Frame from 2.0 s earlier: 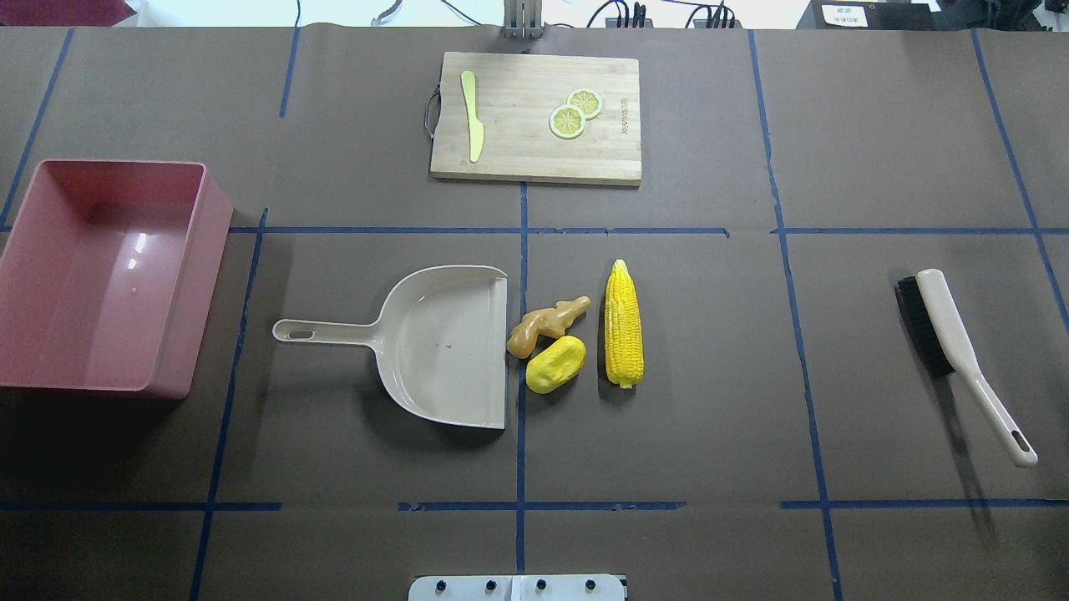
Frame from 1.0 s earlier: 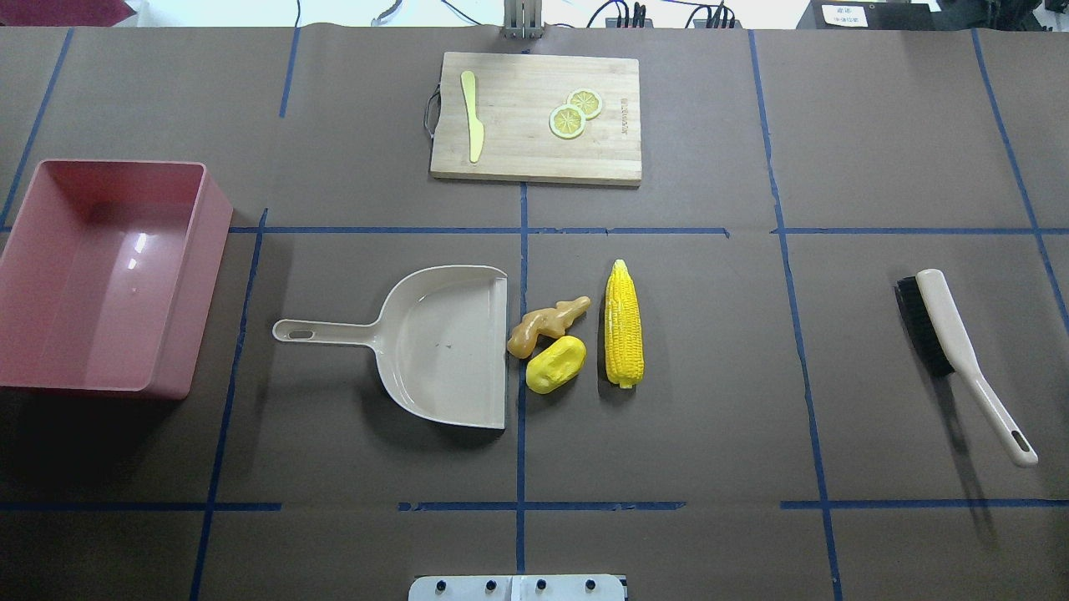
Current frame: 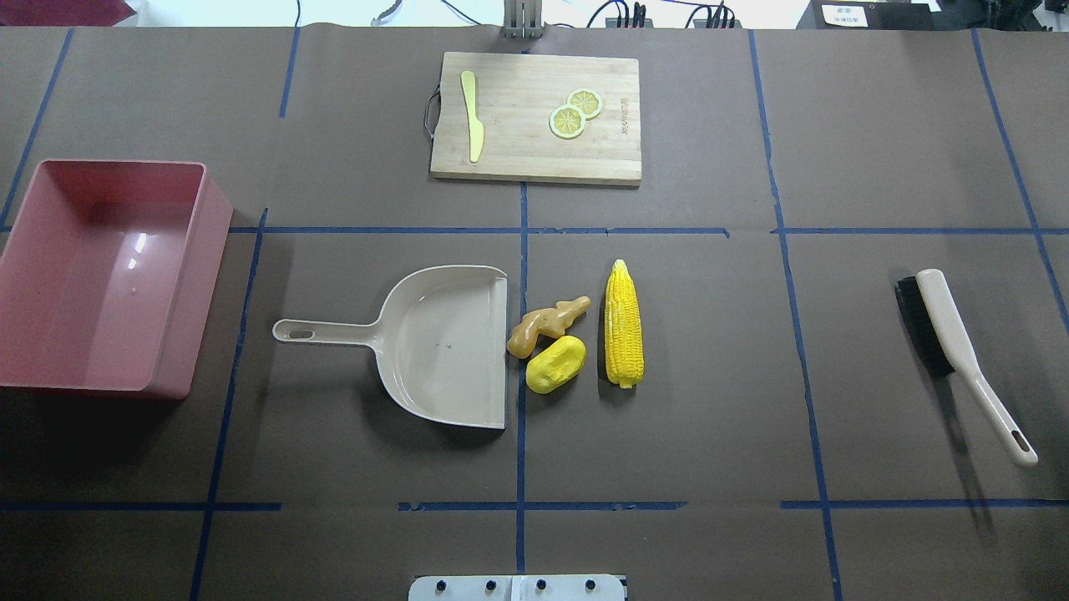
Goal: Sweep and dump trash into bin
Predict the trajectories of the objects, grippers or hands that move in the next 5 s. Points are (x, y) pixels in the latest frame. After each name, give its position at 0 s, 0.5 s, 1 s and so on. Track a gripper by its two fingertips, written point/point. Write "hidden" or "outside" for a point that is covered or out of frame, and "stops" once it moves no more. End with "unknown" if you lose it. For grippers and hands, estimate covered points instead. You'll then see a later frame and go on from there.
white brush with black bristles: (957, 354) (957, 354) (957, 354) (957, 354) (957, 354) (958, 353) (952, 345) (930, 334) (918, 333) (905, 332) (868, 332)
robot's left gripper: outside (99, 230)/(133, 264) (252, 256)/(276, 306) (301, 293)/(320, 347) (310, 293)/(329, 347) (312, 292)/(331, 347) (319, 297)/(333, 353) (330, 306)/(331, 365) (340, 315)/(337, 372) (344, 326)/(342, 374) (339, 335)/(339, 355)
robot's right gripper: outside (1043, 296)/outside (1001, 344)/(1061, 340) (981, 375)/(1041, 371) (952, 408)/(1012, 402) (971, 423)/(1010, 419) (966, 416)/(983, 413) (940, 407)/(957, 404) (927, 407)/(944, 404) (920, 406)/(937, 402) (887, 403)/(903, 400)

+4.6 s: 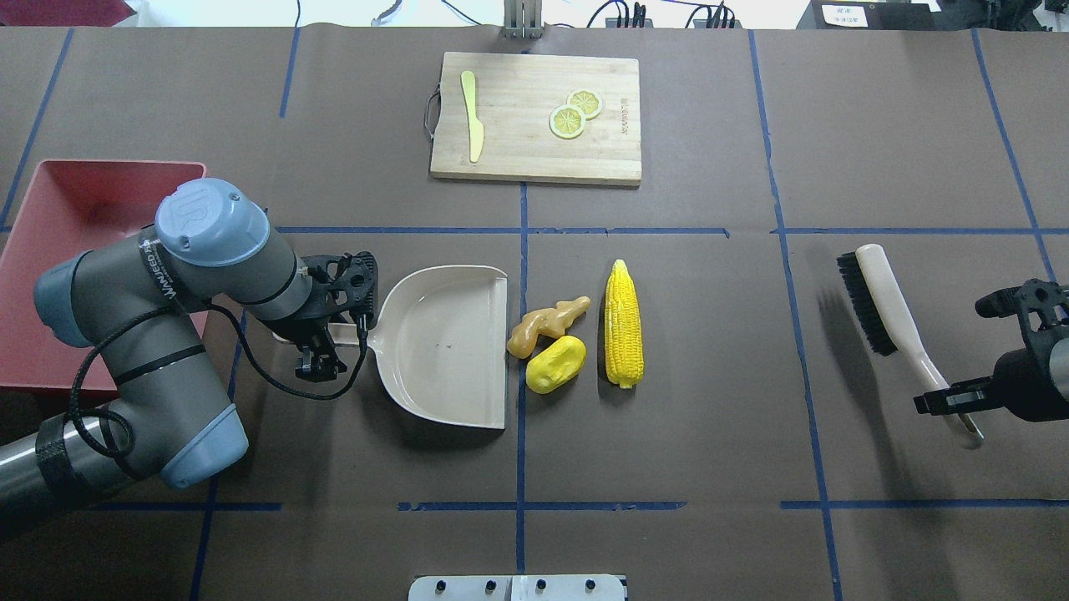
beige dustpan: (421, 344) (419, 337) (418, 332) (420, 332) (429, 332) (464, 337) (500, 339) (522, 334) (536, 321) (546, 302) (550, 283)
white brush with black bristles: (902, 332) (856, 332) (795, 340) (714, 366) (661, 385) (625, 390) (597, 389) (599, 383) (631, 371) (649, 362) (684, 328)
yellow corn cob: (623, 326) (623, 326) (623, 326) (623, 326) (614, 326) (581, 321) (554, 308) (552, 296) (558, 301) (585, 279) (582, 264)
brown ginger root: (548, 324) (548, 324) (548, 324) (548, 324) (549, 323) (537, 306) (525, 291) (534, 293) (542, 279) (549, 265) (548, 248)
yellow toy potato: (555, 364) (555, 364) (555, 364) (555, 364) (555, 365) (521, 363) (490, 360) (516, 356) (533, 343) (548, 328) (551, 313)
robot's left gripper: (343, 332)/(342, 371) (338, 332)/(338, 353) (340, 332)/(339, 352) (340, 330)/(340, 351) (347, 331)/(347, 352) (378, 339)/(378, 360) (420, 347)/(422, 368) (441, 346)/(443, 367) (455, 339)/(460, 359) (473, 329)/(480, 349) (485, 323)/(494, 342)
robot's right gripper: (914, 405)/(930, 402) (873, 403)/(889, 400) (803, 411)/(819, 409) (719, 442)/(737, 441) (663, 456)/(682, 456) (629, 464)/(648, 463) (595, 464)/(615, 463) (593, 459)/(613, 458) (630, 451)/(652, 451) (646, 447)/(668, 447) (669, 404)/(692, 406)

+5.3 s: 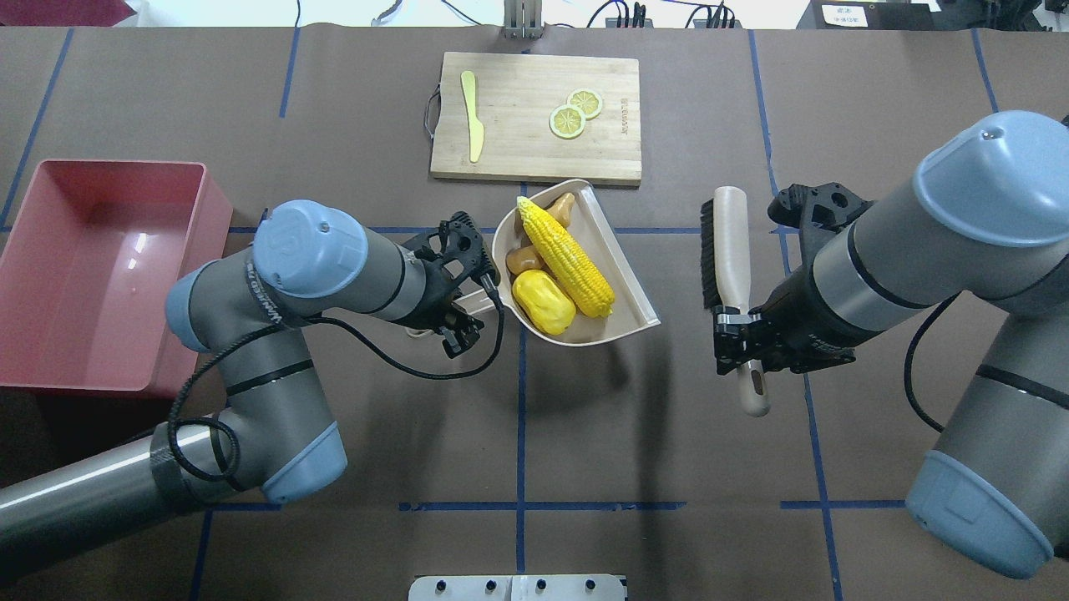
beige dustpan: (550, 270) (445, 218) (325, 167) (159, 138) (47, 131) (5, 146) (4, 147) (12, 136) (53, 110) (216, 182) (356, 289)
white brush with black bristles: (732, 287) (788, 287) (834, 290) (848, 294) (850, 294) (847, 295) (841, 293) (839, 291) (837, 292) (827, 287) (857, 305)
yellow corn cob: (566, 259) (471, 210) (358, 163) (197, 139) (73, 139) (45, 167) (98, 287) (91, 358) stops
brown ginger root: (541, 235) (441, 187) (326, 139) (171, 105) (45, 97) (26, 97) (79, 184) (151, 254) stops
yellow toy potato: (543, 302) (441, 251) (320, 202) (151, 174) (23, 167) hidden (32, 235) (93, 308) (95, 311) (95, 311) hidden
robot's left gripper: (470, 309)/(479, 328) (386, 269)/(394, 287) (242, 215)/(248, 233) (76, 184)/(80, 204) outside outside outside outside outside (128, 177)/(124, 200) (276, 278)/(273, 300)
robot's right gripper: (716, 371)/(739, 375) (787, 364)/(810, 367) (832, 368)/(854, 370) (846, 371)/(869, 372) (848, 372)/(871, 373) (847, 373)/(869, 374) (839, 369)/(861, 369) (838, 368)/(860, 369) (838, 369)/(860, 369) (827, 363)/(848, 363) (853, 379)/(873, 380)

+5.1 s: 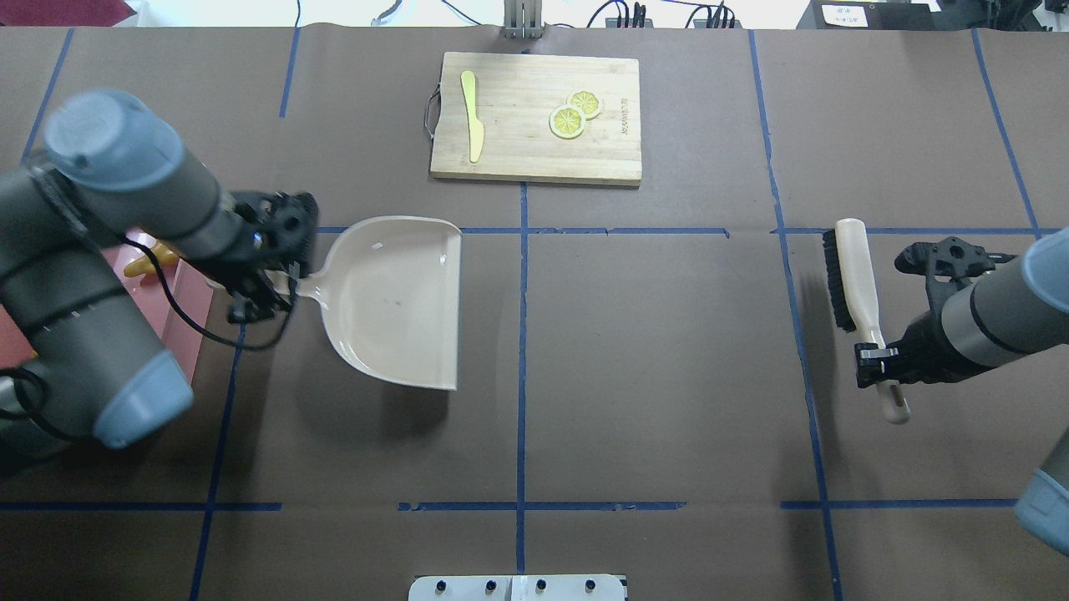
beige dustpan: (371, 300) (418, 355) (434, 358) (428, 342) stops
white brush with black bristles: (860, 307) (886, 321) (894, 326) (894, 326) (898, 330) (911, 343) (924, 357) (915, 359) stops
robot's left gripper: (287, 288)/(284, 310) (339, 346)/(336, 368) (352, 346)/(350, 368) (349, 323)/(347, 348) (346, 297)/(340, 356) (336, 275)/(330, 339) (335, 274)/(331, 338) (335, 272)/(331, 337) (252, 242)/(253, 308) (41, 191)/(64, 246) outside
robot's right gripper: (858, 381)/(878, 382) (885, 395)/(905, 396) (892, 399)/(912, 400) (892, 399)/(912, 400) (893, 399)/(913, 400) (923, 423)/(941, 424) (923, 430)/(942, 431) (910, 421)/(963, 423) (952, 365)/(1012, 377) (1033, 329)/outside outside

